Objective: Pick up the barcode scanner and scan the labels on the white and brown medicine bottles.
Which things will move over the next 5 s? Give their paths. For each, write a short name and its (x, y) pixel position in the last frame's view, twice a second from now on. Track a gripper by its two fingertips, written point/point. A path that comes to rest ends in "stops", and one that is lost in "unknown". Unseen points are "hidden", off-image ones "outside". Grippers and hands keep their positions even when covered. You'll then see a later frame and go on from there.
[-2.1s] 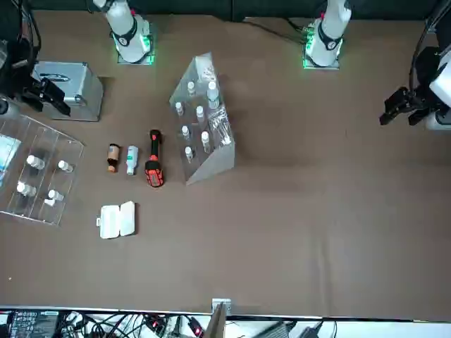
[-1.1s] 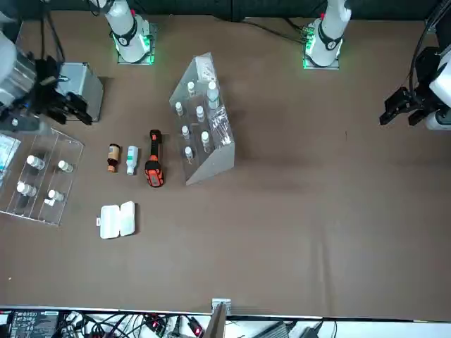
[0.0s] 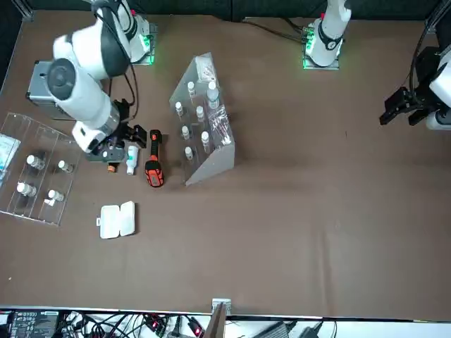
orange and black barcode scanner: (154, 160) (154, 160) (154, 160) (154, 160) (154, 160) (154, 160) (154, 160) (155, 160) (154, 159) (146, 151) (138, 144)
left gripper: (144, 147)/(124, 146) (157, 147)/(138, 146) (159, 149)/(141, 148) (161, 151)/(144, 151) (163, 155)/(147, 154) (164, 158)/(149, 157) (164, 159)/(150, 158) (160, 159)/(152, 158) (160, 158)/(152, 157) (152, 149)/(143, 149) (144, 143)/(135, 142)

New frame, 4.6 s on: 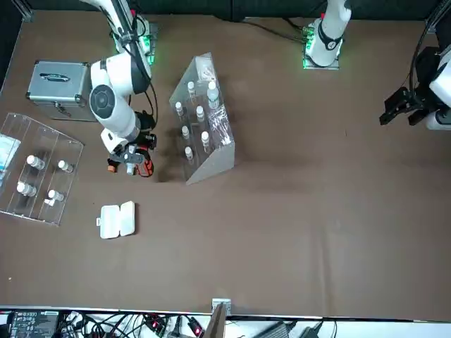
orange and black barcode scanner: (144, 149) (136, 143) (128, 137) (125, 132) (124, 130) (124, 129) (124, 128) (121, 128) (111, 127) (105, 126) (104, 126)
left gripper: (151, 148)/(142, 147) (142, 142)/(133, 141) (133, 135)/(125, 135) (130, 131)/(121, 131) (130, 129)/(121, 129) (130, 128)/(121, 128) (130, 127)/(121, 127) (127, 127)/(118, 127) (117, 126)/(108, 126) (110, 126)/(101, 126) (109, 126)/(100, 126)

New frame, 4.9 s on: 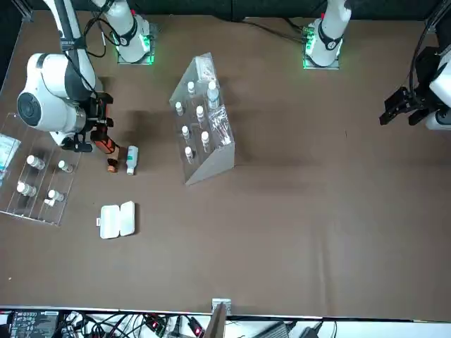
orange and black barcode scanner: (104, 126) (104, 127) (105, 128) (111, 134) (118, 141) (126, 149) (134, 155) (143, 162) (151, 168) stops
left gripper: (109, 126)/(100, 126) (110, 127)/(101, 127) (111, 128)/(101, 128) (117, 134)/(108, 134) (124, 141)/(115, 141) (132, 148)/(123, 148) (140, 154)/(131, 154) (149, 160)/(140, 160) (158, 166)/(149, 165) stops

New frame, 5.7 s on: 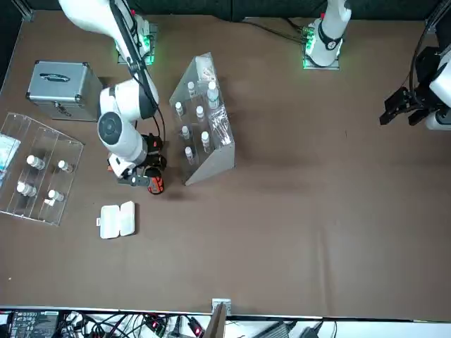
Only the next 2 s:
left gripper: (164, 169)/(147, 168) (136, 163)/(115, 163) (108, 154)/(82, 154) (83, 132)/(54, 132) (71, 126)/(42, 125)

